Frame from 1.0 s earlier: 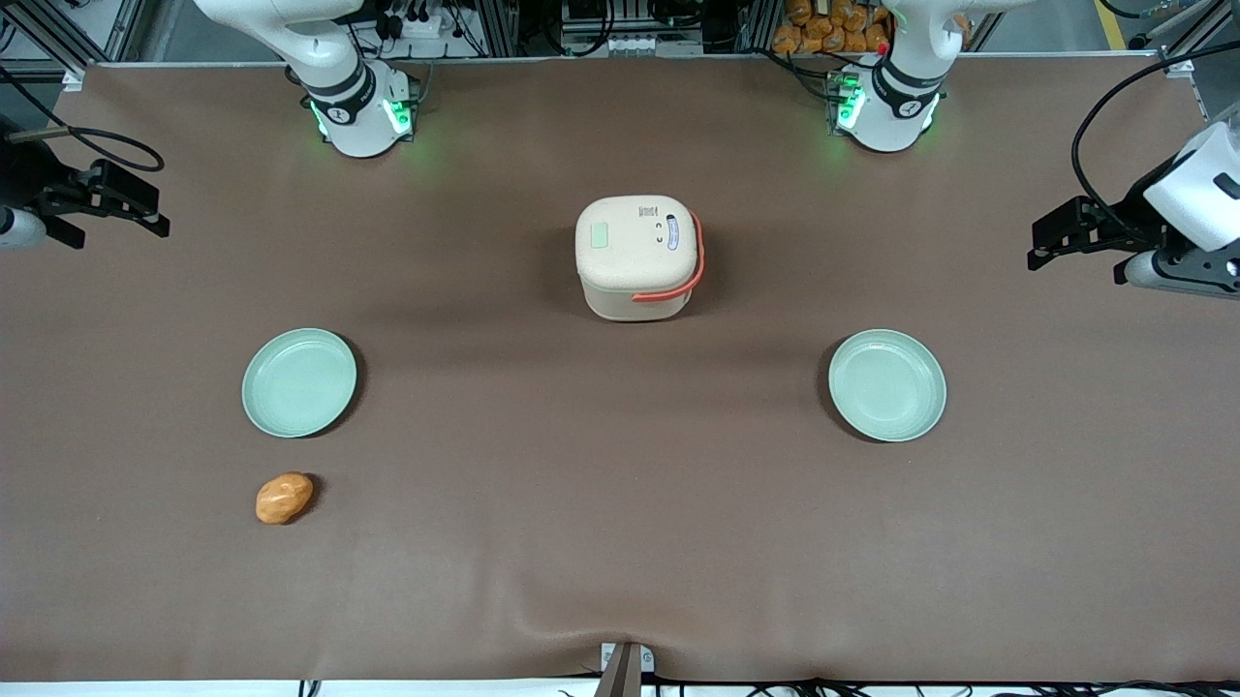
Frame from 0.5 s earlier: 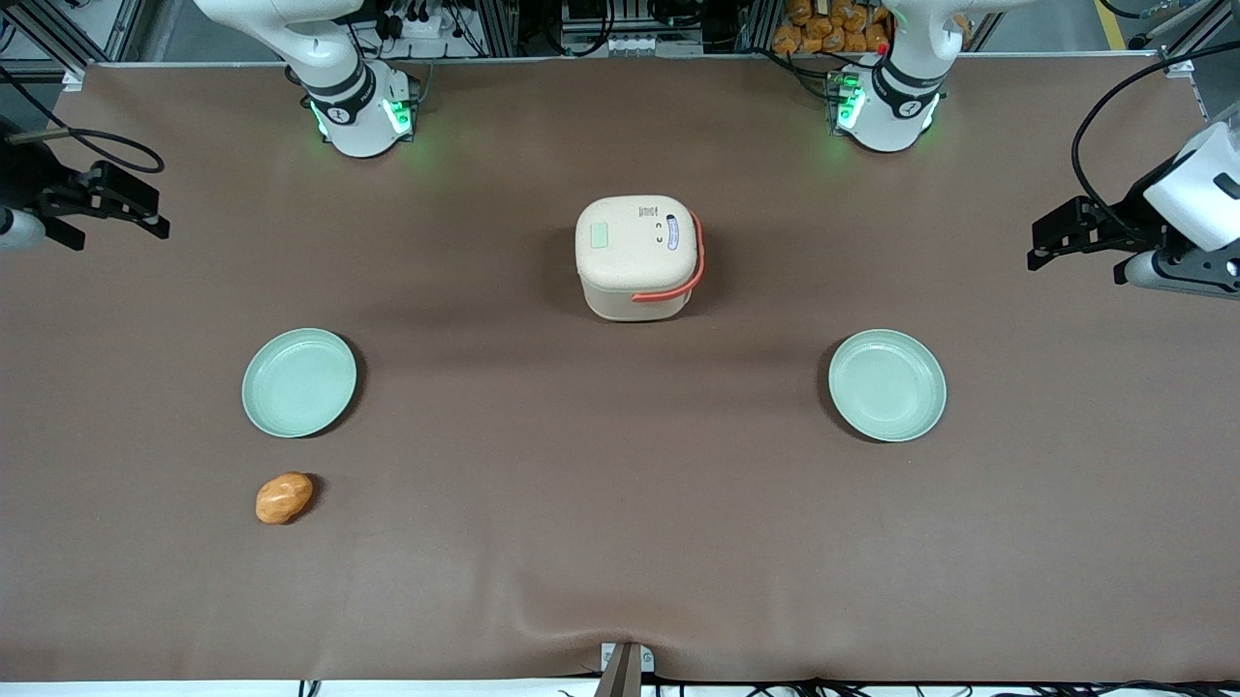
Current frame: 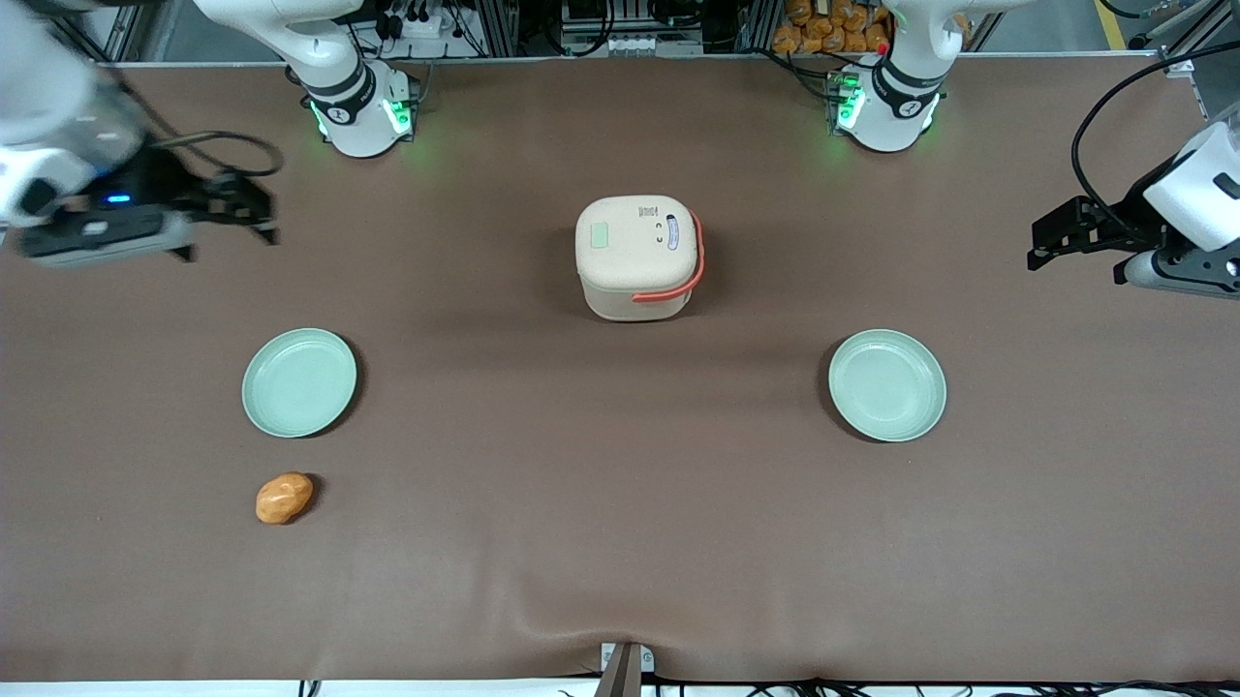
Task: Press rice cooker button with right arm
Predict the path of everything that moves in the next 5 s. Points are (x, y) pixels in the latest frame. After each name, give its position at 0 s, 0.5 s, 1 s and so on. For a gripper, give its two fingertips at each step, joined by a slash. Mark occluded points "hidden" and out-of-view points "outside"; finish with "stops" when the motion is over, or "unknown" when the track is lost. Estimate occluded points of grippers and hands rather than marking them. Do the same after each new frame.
gripper: (194, 254)/(270, 238) (448, 234)/(470, 230) (552, 231)/(553, 231) (589, 232)/(590, 232) (597, 234)/(598, 234) (597, 234)/(598, 234) (597, 235)/(598, 235) (588, 234)/(588, 234) (536, 220)/(547, 220) (336, 244)/(401, 241) (141, 242)/(223, 239)

